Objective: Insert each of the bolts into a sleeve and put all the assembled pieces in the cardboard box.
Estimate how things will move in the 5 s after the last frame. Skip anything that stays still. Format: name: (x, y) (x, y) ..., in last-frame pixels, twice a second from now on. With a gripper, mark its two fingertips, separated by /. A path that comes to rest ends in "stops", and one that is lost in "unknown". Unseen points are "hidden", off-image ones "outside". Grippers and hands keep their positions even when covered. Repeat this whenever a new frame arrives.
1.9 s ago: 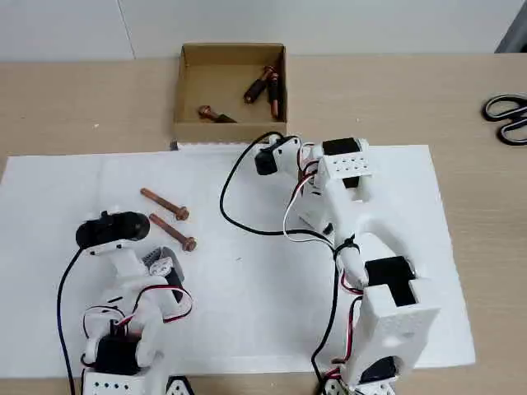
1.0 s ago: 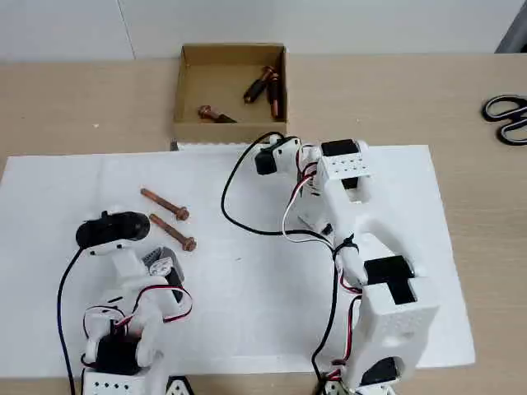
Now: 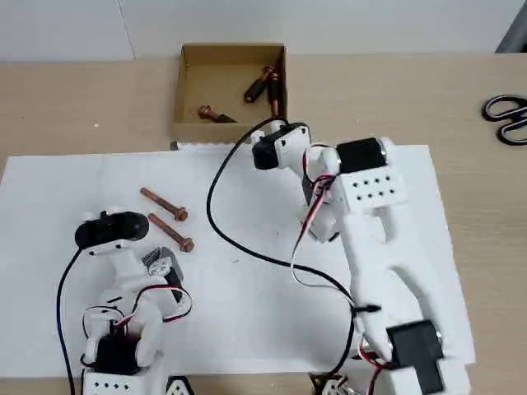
copper bolt: (171, 233) (171, 233) (171, 233) (171, 233) (171, 233) (171, 233) (172, 233) (172, 233) (175, 235) (182, 223) hidden
left gripper: (159, 248)/(166, 248) (150, 213)/(159, 215) (151, 208)/(155, 217) (154, 210)/(154, 226) (160, 213)/(158, 232) (166, 217)/(163, 237) (170, 221)/(166, 238) (173, 225)/(169, 238) (176, 230)/(173, 239) (184, 218)/(181, 228) (184, 166)/(189, 175)
right gripper: (326, 227)/(332, 215) (360, 248)/(368, 235) (373, 260)/(382, 248) (380, 267)/(389, 256) stops

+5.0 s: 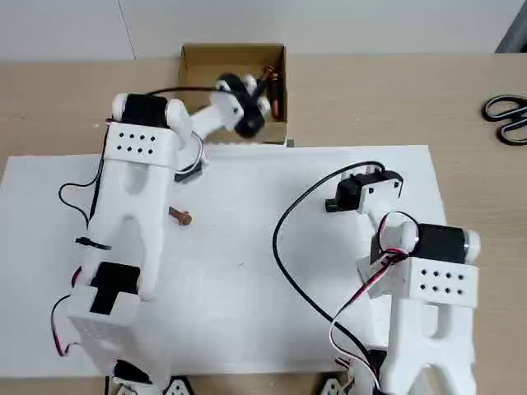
copper bolt: hidden (170, 153) (156, 176) (162, 186) (169, 195) (185, 204) (217, 214) (239, 224) (245, 232) (251, 244) (263, 256)
black sleeve: hidden hidden (390, 242) hidden hidden hidden (267, 254) (267, 254) hidden hidden hidden
left gripper: (184, 166)/(189, 175) (170, 145)/(180, 151) (150, 164)/(166, 169) (153, 174)/(168, 175) (156, 184)/(170, 181) (171, 194)/(185, 188) (204, 204)/(219, 198) (225, 212)/(241, 207) (231, 218)/(246, 213) (237, 231)/(253, 226) (249, 243)/(263, 239)
right gripper: (380, 268)/(390, 257) (386, 256)/(400, 250) (378, 239)/(398, 237) (348, 240)/(367, 236) (318, 241)/(336, 236) (290, 245)/(307, 238) (265, 252)/(281, 243) (255, 256)/(271, 246) (258, 259)/(273, 248) stops

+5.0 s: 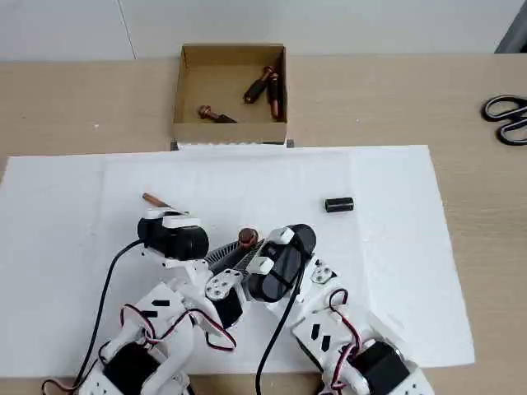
copper bolt: (263, 256) (270, 263) (286, 253) hidden hidden (313, 230) hidden hidden hidden hidden hidden
left gripper: (249, 243)/(263, 239) (236, 238)/(267, 262) (197, 223)/(212, 230) (171, 227)/(179, 227) (153, 243)/(161, 243) stops
right gripper: (258, 261)/(273, 249) (259, 262)/(275, 250) (276, 253)/(292, 244) (289, 245)/(306, 236) (300, 236)/(317, 229) (293, 199)/(309, 191) (265, 127)/(280, 119) (246, 87)/(262, 79) (243, 84)/(267, 72) (244, 84)/(273, 68) (264, 91)/(290, 76)

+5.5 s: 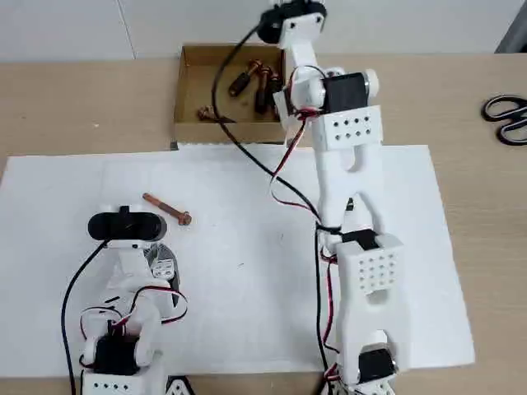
right gripper: (283, 99)/(306, 85) (303, 150)/(320, 131) (322, 202)/(333, 178) (339, 211)/(350, 188) (339, 219)/(349, 198) (339, 210)/(349, 188) (336, 211)/(345, 190) (335, 214)/(342, 194) (334, 213)/(340, 196) (334, 210)/(339, 196) (332, 202)/(339, 190)

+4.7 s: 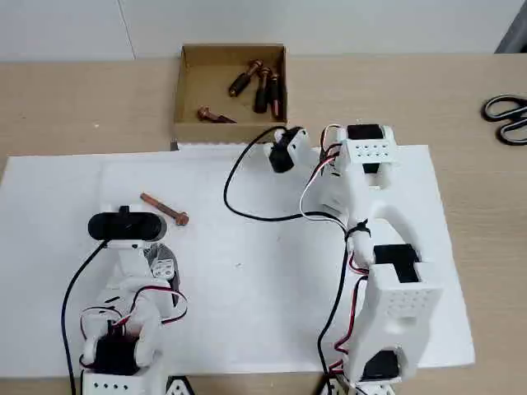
black sleeve: hidden hidden hidden (358, 219) (351, 241) (342, 246) (354, 245) (371, 244) (377, 244) stops
left gripper: (153, 244)/(161, 244) (153, 244)/(161, 244) (153, 244)/(161, 244) (153, 244)/(161, 244) (153, 241)/(161, 241) (152, 227)/(161, 227) (156, 207)/(165, 211) (163, 202)/(167, 215) (156, 200)/(156, 219) (153, 196)/(151, 215) (160, 196)/(156, 215)
right gripper: (333, 209)/(338, 197) (338, 200)/(347, 190) (353, 196)/(366, 188) (348, 215)/(367, 212) (339, 232)/(358, 228) (330, 235)/(349, 230) (343, 233)/(362, 229) (361, 231)/(380, 229) (368, 231)/(387, 230) stops

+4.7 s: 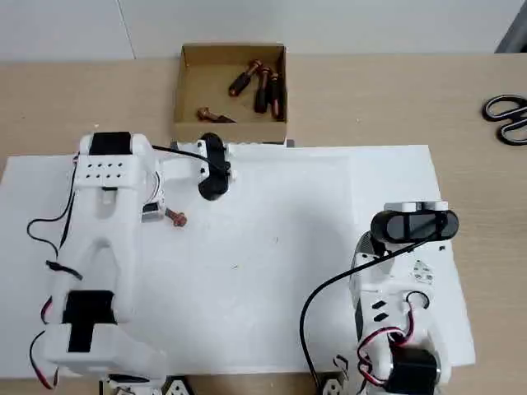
copper bolt: (163, 210) (163, 210) (162, 212) (161, 211) (166, 210) (177, 199) (178, 174) (170, 174) (170, 197) (205, 229) (227, 237)
black sleeve: (377, 244) (377, 244) (377, 244) (377, 244) (377, 244) (377, 244) (371, 244) (352, 246) (326, 251) hidden hidden
left gripper: (155, 194)/(152, 214) (163, 197)/(159, 216) (164, 203)/(160, 217) (164, 205)/(160, 216) (168, 205)/(165, 215) (179, 194)/(177, 205) (180, 167)/(184, 176) (168, 162)/(181, 167) (160, 184)/(176, 179) (192, 216)/(206, 210) (213, 223)/(228, 218)
right gripper: (368, 231)/(387, 230) (368, 231)/(387, 230) (368, 231)/(387, 230) (368, 231)/(387, 230) (368, 231)/(387, 230) (368, 231)/(387, 230) (361, 232)/(380, 229) (341, 234)/(360, 230) (305, 244)/(323, 237) (270, 263)/(286, 253) (259, 272)/(275, 261)

